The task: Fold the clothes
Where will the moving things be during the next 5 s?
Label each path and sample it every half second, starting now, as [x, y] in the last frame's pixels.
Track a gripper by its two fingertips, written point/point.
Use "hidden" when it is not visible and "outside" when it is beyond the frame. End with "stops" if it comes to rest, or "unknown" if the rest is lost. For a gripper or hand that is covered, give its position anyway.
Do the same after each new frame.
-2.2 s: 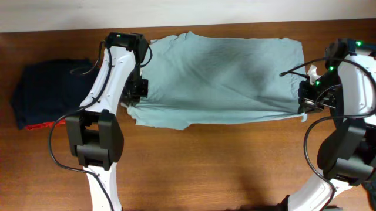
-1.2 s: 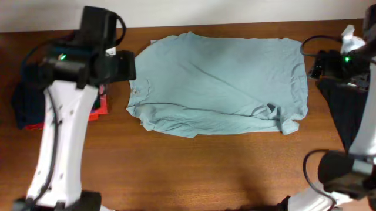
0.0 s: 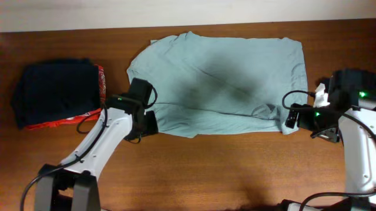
robot's left gripper: [138, 133]/[152, 129] [143, 133]/[153, 131] [143, 120]/[153, 118] [147, 97]/[156, 95] [137, 118]/[147, 116] [140, 125]/[148, 124] [146, 119]/[146, 119] [143, 110]/[143, 110] [140, 105]/[140, 105] [140, 103]/[140, 103] [140, 102]/[140, 102]
robot's right gripper: [286, 122]/[316, 133] [285, 122]/[314, 132] [285, 120]/[314, 131] [286, 119]/[314, 130] [285, 120]/[314, 130] [285, 119]/[314, 130] [285, 118]/[314, 129] [285, 118]/[313, 128] [276, 128]/[300, 138] [270, 140]/[291, 151] [279, 138]/[296, 148]

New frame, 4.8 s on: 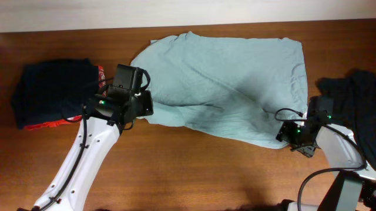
robot's left gripper: [140, 103]/[140, 103] [140, 102]/[140, 102] [140, 102]/[140, 102] [136, 111]/[136, 111] [130, 118]/[130, 118] [140, 92]/[140, 92] [145, 78]/[145, 78] [134, 74]/[161, 70] [140, 96]/[146, 96] [159, 97]/[159, 97] [160, 98]/[160, 98]
robot's right gripper: [279, 137]/[297, 147] [282, 144]/[293, 150] [288, 149]/[288, 149] [304, 127]/[304, 127] [305, 131]/[305, 132] [301, 121]/[301, 121] [298, 109]/[298, 109] [285, 97]/[309, 108] [283, 112]/[298, 120] [250, 102]/[250, 102] [225, 111]/[225, 111]

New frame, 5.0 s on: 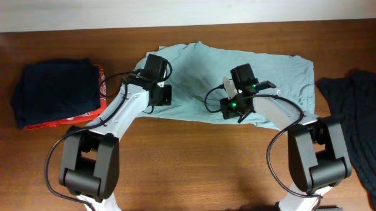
robot's left gripper: [160, 98]/[160, 98] [159, 97]/[159, 97] [159, 97]/[159, 97] [155, 96]/[156, 96] [156, 106]/[156, 106] [153, 108]/[153, 108] [149, 110]/[149, 110] [135, 117]/[135, 117] [133, 123]/[133, 123] [143, 80]/[145, 79] [139, 39]/[144, 39]
robot's right gripper: [225, 111]/[225, 111] [224, 111]/[224, 111] [233, 101]/[233, 101] [254, 94]/[262, 94] [268, 114]/[276, 116] [267, 123]/[274, 125] [280, 128]/[289, 132] [279, 131]/[288, 135] [282, 91]/[301, 98] [280, 84]/[300, 91] [292, 70]/[315, 77]

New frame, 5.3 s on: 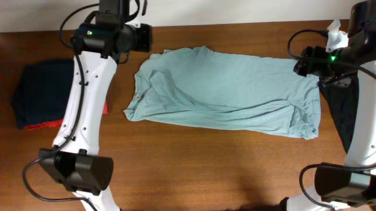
robot's left gripper: [141, 36]/[149, 37] [149, 16]/[161, 18] [162, 20]/[172, 22] [162, 20]/[172, 22] [164, 22]/[173, 24] [163, 21]/[173, 23] [168, 28]/[177, 29] [171, 49]/[178, 50] [169, 56]/[169, 56] [166, 43]/[166, 43] [166, 43]/[166, 43]
robot's right gripper: [294, 69]/[318, 76] [294, 70]/[319, 77] [297, 69]/[324, 75] [298, 65]/[325, 72] [298, 62]/[326, 69] [300, 53]/[331, 60] [294, 57]/[321, 64] [312, 55]/[341, 64] [310, 55]/[338, 63] [299, 54]/[323, 60] [295, 57]/[313, 61]

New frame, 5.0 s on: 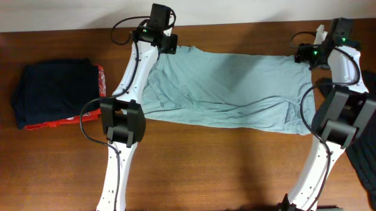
light blue t-shirt: [225, 90] [225, 90] [225, 90] [223, 92] [222, 95] [218, 96] [213, 101] stops
robot's left gripper: [166, 43]/[166, 43] [166, 43]/[166, 43] [165, 44]/[165, 44] [160, 37]/[160, 37] [153, 56]/[153, 56] [144, 57]/[144, 57] [144, 77]/[145, 77] [131, 62]/[155, 66] [118, 36]/[151, 39] [119, 45]/[152, 45] [117, 54]/[148, 52]
robot's right gripper: [295, 57]/[313, 61] [294, 56]/[310, 59] [299, 61]/[299, 61] [305, 55]/[305, 55] [302, 74]/[302, 74] [299, 89]/[299, 89] [292, 90]/[309, 98] [299, 79]/[322, 91] [324, 59]/[353, 71] [306, 92]/[333, 104] [294, 103]/[319, 112]

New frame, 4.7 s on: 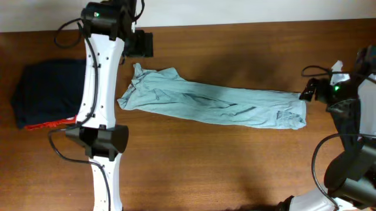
light blue t-shirt: [211, 103] [211, 103] [211, 103] [211, 103] [211, 103] [208, 102] [224, 100] [226, 101] [219, 101] [210, 100] [210, 100]
robot's left gripper: [115, 54]/[147, 52] [118, 55]/[148, 54] [118, 55]/[148, 54] [118, 55]/[148, 54] [118, 55]/[148, 54] [118, 55]/[148, 53] [118, 54]/[148, 53] [125, 54]/[155, 53] stops
robot's right gripper: [300, 98]/[325, 109] [290, 108]/[315, 116] [288, 111]/[306, 118] [287, 112]/[299, 117] [292, 112]/[292, 112] [285, 102]/[285, 102] [312, 92]/[312, 93] [311, 97]/[311, 97] [244, 95]/[244, 95] [219, 93]/[232, 90] [228, 91]/[241, 91]

